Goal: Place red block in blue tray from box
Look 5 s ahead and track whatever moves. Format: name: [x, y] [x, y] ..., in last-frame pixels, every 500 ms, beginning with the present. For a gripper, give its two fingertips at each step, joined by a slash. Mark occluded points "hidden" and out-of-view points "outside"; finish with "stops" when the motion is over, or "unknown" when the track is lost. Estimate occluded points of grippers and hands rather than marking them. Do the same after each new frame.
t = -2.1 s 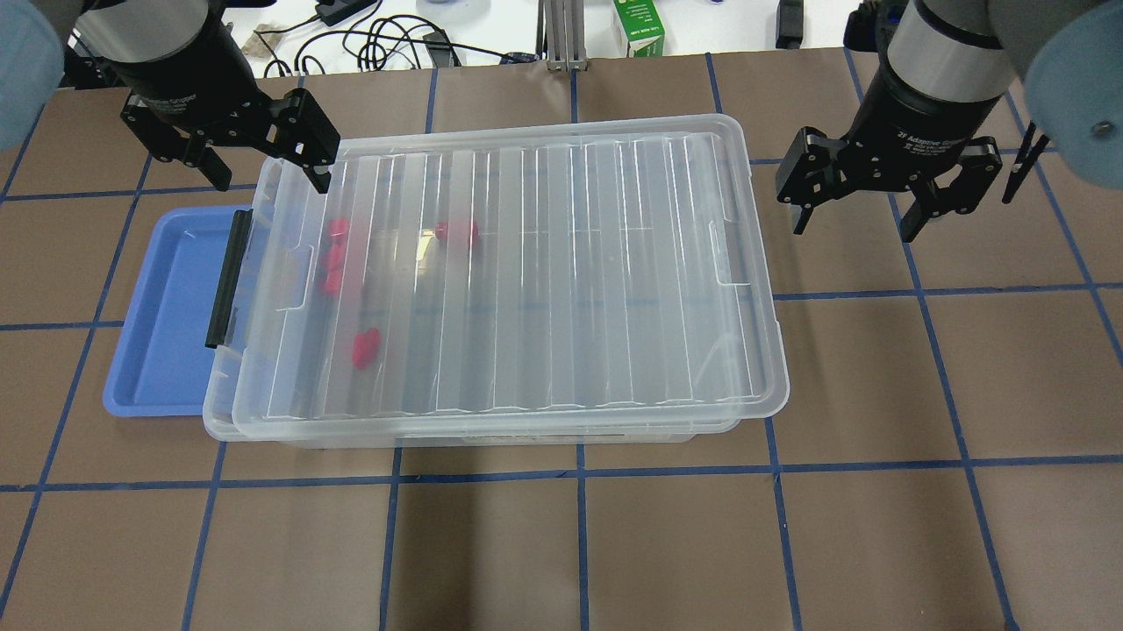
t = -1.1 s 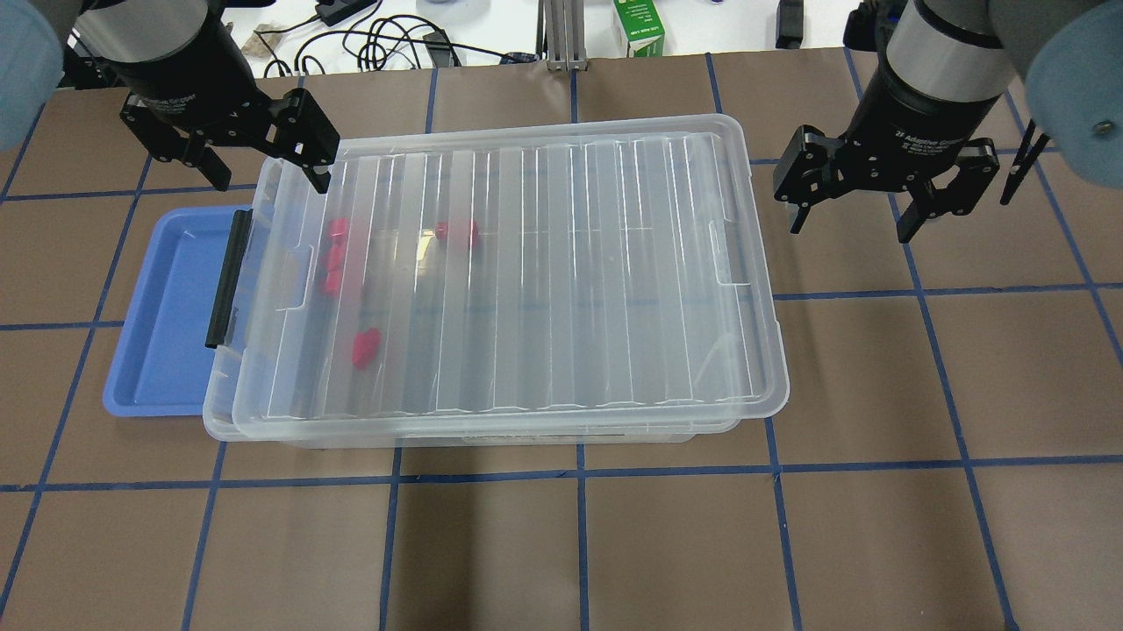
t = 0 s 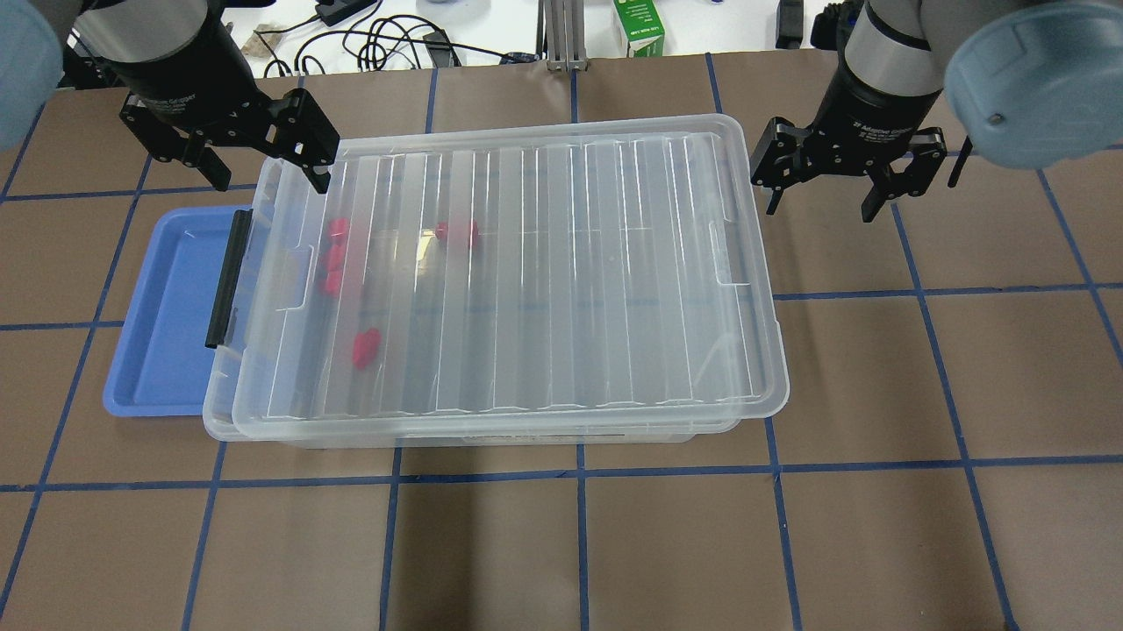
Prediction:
clear plastic box lid: [509, 273] [509, 273] [509, 273] [509, 273] [509, 273] [509, 273] [514, 273] [525, 273] [549, 272] [572, 270] [606, 268]
robot's right gripper: [772, 208]/[861, 215] [760, 216]/[844, 223] [753, 223]/[833, 229] [749, 227]/[827, 233] [740, 227]/[816, 234] [737, 226]/[812, 232] [742, 227]/[816, 233] [754, 224]/[828, 230] [779, 219]/[853, 225] [802, 216]/[877, 219] [835, 211]/[910, 214]

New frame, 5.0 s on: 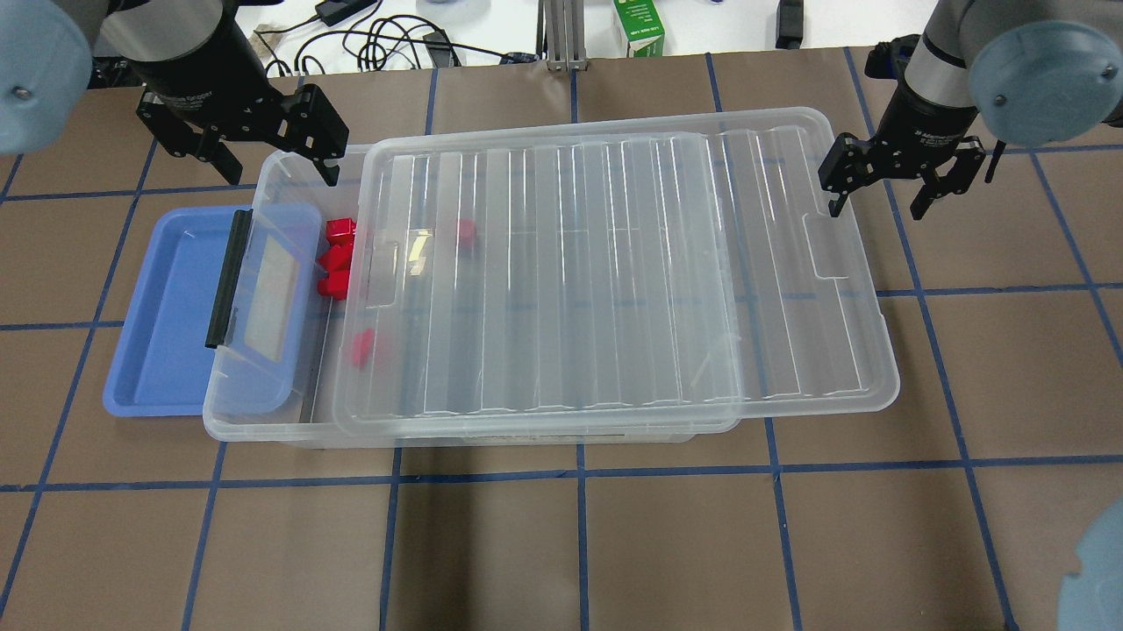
clear plastic box lid: [607, 268] [630, 267] [653, 265] [673, 265] stops
robot's left gripper: [242, 177]/[331, 178] [278, 204]/[360, 202] [313, 237]/[383, 241] [314, 279]/[379, 294] [320, 318]/[378, 343] [328, 334]/[383, 361] [327, 331]/[379, 361] [333, 342]/[384, 371] [335, 340]/[385, 368] [349, 345]/[377, 360] [347, 328]/[367, 338]
robot's right gripper: [836, 211]/[911, 213] [868, 210]/[944, 211] [882, 208]/[957, 208] [904, 209]/[979, 208] [908, 209]/[982, 207] [911, 205]/[987, 203] [926, 184]/[1008, 181] [965, 167]/[1062, 164] [961, 199]/[1059, 196] [954, 210]/[1051, 207] [954, 211]/[1049, 208]

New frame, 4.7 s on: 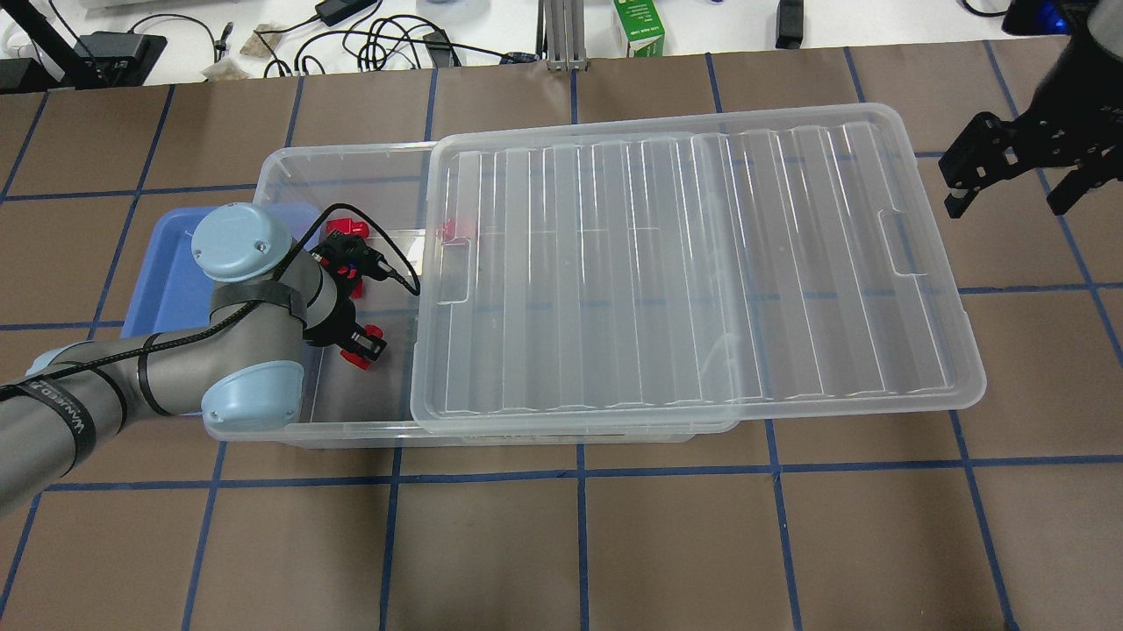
red block: [361, 345] [342, 314] [298, 277] [190, 279] [143, 285] [180, 297] [198, 305] [205, 310] stops
robot's left gripper: [353, 343]/[371, 354] [338, 312]/[360, 321] [286, 267]/[312, 274] [140, 266]/[168, 264] [131, 288]/[154, 286] [176, 301]/[195, 300] [163, 294]/[202, 292] [95, 245]/[162, 243] [178, 192]/[270, 189] [257, 196]/[346, 197] [249, 192]/[339, 191]
robot's right gripper: [953, 210]/[1049, 207] [954, 212]/[1050, 209] [953, 211]/[1049, 208] [955, 215]/[1048, 212] [972, 212]/[1064, 207] [969, 206]/[1056, 199] [960, 202]/[1041, 191] [956, 211]/[1033, 201] [962, 216]/[1039, 208] [952, 220]/[1027, 213] [945, 223]/[1019, 216]

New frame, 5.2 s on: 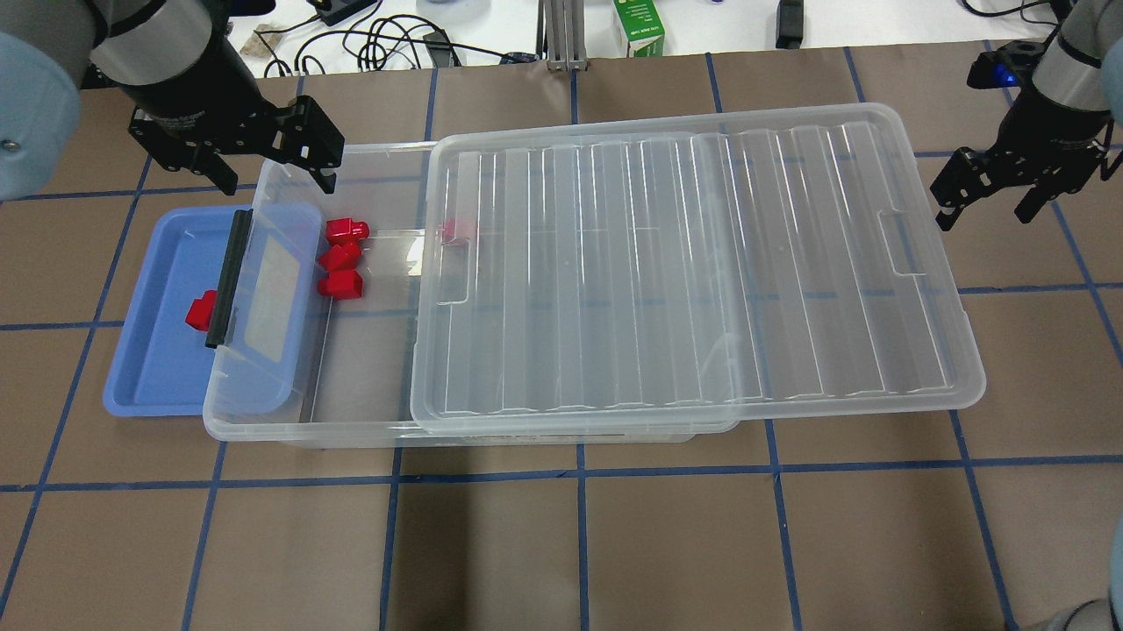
clear plastic box lid: [681, 263] [672, 264] [655, 266] [620, 268] [582, 271] [539, 273] [515, 273] [507, 273] stops
robot's right gripper: [944, 224]/[1018, 217] [934, 224]/[1007, 216] [908, 228]/[982, 222] [878, 228]/[954, 224] [834, 231]/[910, 230] [792, 237]/[868, 238] [767, 241]/[842, 244] [760, 242]/[836, 246] [769, 198]/[849, 202] [792, 167]/[887, 175] [810, 191]/[910, 199]

